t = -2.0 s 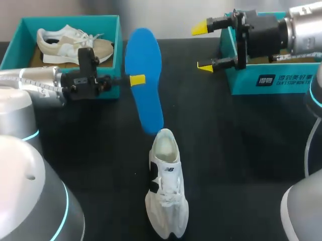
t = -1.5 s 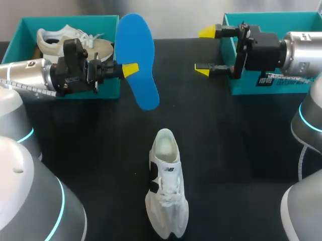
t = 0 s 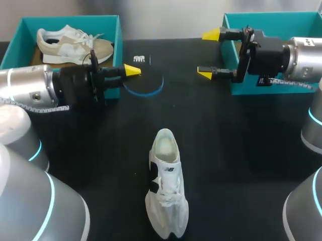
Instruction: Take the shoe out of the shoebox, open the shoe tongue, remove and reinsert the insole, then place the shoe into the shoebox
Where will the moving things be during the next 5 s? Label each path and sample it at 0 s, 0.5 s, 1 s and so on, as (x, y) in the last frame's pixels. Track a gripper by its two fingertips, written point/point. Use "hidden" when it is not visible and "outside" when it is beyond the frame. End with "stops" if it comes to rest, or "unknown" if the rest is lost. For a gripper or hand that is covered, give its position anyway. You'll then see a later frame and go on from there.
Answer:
blue and black insole: (143, 76) (144, 68) (146, 66) (149, 68) (155, 68) (160, 66) (161, 66) (162, 66) (163, 66) (163, 66) (167, 66)
robot's left gripper: (140, 76)/(141, 78) (141, 70)/(141, 71) (144, 66)/(144, 67) (147, 68)/(147, 70) (155, 67)/(155, 68) (158, 66)/(158, 67) (159, 66)/(159, 67) (160, 66)/(160, 67) (161, 65)/(161, 67) (161, 66)/(161, 67) (154, 67)/(150, 86)
robot's right gripper: (201, 42)/(197, 71) (201, 42)/(197, 71) (190, 56)/(186, 80) (178, 58)/(174, 79) (168, 60)/(166, 80) (161, 66)/(160, 78) (159, 72)/(159, 78) (159, 76)/(159, 77) (158, 75)/(158, 79) (158, 77)/(158, 78) (163, 79)/(163, 80)

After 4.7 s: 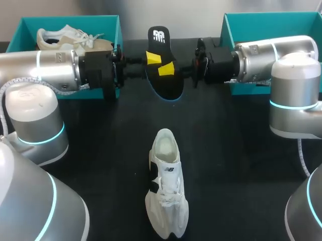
blue and black insole: (164, 66) (170, 66) (173, 66) (174, 68) (174, 69) (175, 74) (178, 82) (177, 85) (175, 91) (173, 97) (172, 103)
robot's left gripper: (160, 64)/(160, 71) (147, 71)/(141, 95) (140, 71)/(133, 97) (136, 81)/(124, 110) (134, 84)/(123, 113) (134, 101)/(123, 127) (135, 115)/(128, 140) (131, 123)/(133, 146) (133, 131)/(135, 154) (135, 136)/(136, 160) (138, 142)/(138, 165)
robot's right gripper: (158, 76)/(158, 77) (165, 80)/(165, 81) (167, 77)/(167, 78) (169, 83)/(169, 84) (168, 85)/(168, 85) (169, 91)/(169, 91) (171, 98)/(171, 99) (169, 103)/(169, 103) (165, 109)/(166, 109) (164, 113)/(164, 113) (164, 119)/(164, 119)

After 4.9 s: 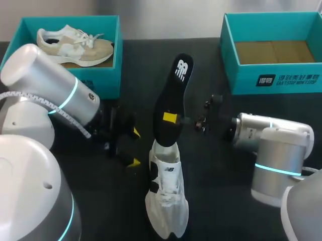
blue and black insole: (172, 102) (172, 105) (172, 106) (172, 109) (170, 112) (168, 115) (167, 119) (166, 124) (165, 132) (166, 134) (167, 136)
robot's left gripper: (137, 143)/(137, 166) (140, 143)/(140, 167) (144, 144)/(145, 168) stops
robot's right gripper: (163, 119)/(164, 119) (164, 122)/(164, 122) (164, 124)/(164, 124) (164, 128)/(164, 128) (163, 132)/(163, 132) (160, 132)/(160, 131) (159, 137)/(159, 137) (161, 146)/(160, 146) (160, 155)/(159, 155) (161, 159)/(161, 159) (160, 161)/(160, 161)

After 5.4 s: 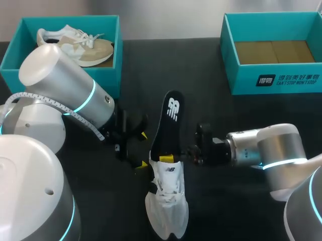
blue and black insole: (168, 138) (165, 136) (163, 134) (163, 133) (163, 132) (162, 133) (163, 134) (165, 140) (168, 145) (169, 146) (170, 147)
white sneaker with black patches: (167, 186) (167, 186) (169, 185) (173, 184) (176, 184) stops
robot's right gripper: (159, 163)/(159, 161) (158, 160)/(157, 156) (158, 154)/(156, 148) (156, 151)/(154, 145) (154, 142)/(154, 141) (150, 141)/(150, 141) (153, 144)/(154, 144) (159, 154)/(159, 153) (158, 159)/(158, 159) (155, 154)/(157, 152) (156, 147)/(158, 145)

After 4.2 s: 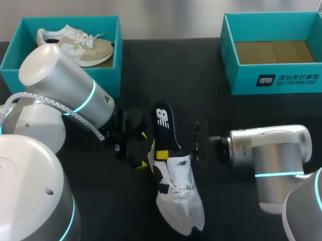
blue and black insole: (169, 147) (169, 146) (170, 150) (170, 156) (170, 161) (171, 160) (172, 164) (174, 169) (176, 170) (177, 176) (178, 178)
robot's right gripper: (156, 158)/(157, 157) (154, 152)/(156, 149) (157, 145)/(157, 144) (159, 155)/(159, 154) (158, 161)/(158, 160) (157, 151)/(157, 148) (163, 152)/(163, 152) (159, 158)/(159, 157) (160, 150)/(160, 148) (162, 154)/(162, 154) (158, 159)/(158, 157)

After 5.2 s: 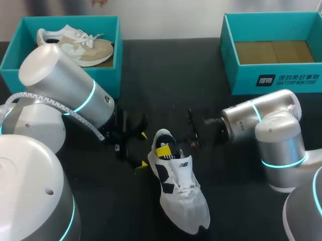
robot's left gripper: (144, 144)/(144, 168) (144, 144)/(144, 168) (144, 144)/(144, 168) (143, 144)/(144, 168) (138, 141)/(140, 164) (129, 136)/(129, 159) (112, 128)/(105, 151) (96, 114)/(85, 136) (88, 107)/(76, 129) stops
robot's right gripper: (157, 156)/(157, 153) (158, 152)/(158, 152) (158, 159)/(159, 159) (155, 157)/(158, 153) (155, 153)/(161, 147) (166, 142)/(174, 137) (178, 124)/(192, 122) (188, 107)/(197, 106) (185, 106)/(185, 106) (171, 116)/(171, 116) (159, 139)/(159, 139)

